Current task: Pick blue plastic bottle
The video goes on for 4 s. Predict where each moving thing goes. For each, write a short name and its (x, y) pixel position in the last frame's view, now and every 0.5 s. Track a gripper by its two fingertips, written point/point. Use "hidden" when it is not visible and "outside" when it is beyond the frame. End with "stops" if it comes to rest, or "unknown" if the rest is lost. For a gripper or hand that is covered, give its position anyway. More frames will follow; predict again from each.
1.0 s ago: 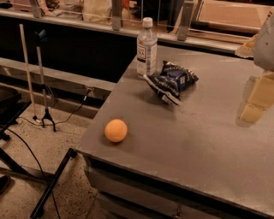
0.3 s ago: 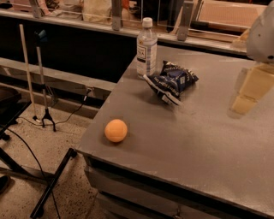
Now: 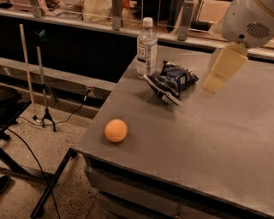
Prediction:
robot gripper: (207, 93)/(210, 31) (173, 80)/(180, 32) (160, 74)/(168, 33) (156, 70)/(165, 35) (147, 61)/(158, 36) (137, 56)/(149, 36) (134, 55)/(146, 38) (134, 53)/(144, 40) (137, 49)/(142, 42)

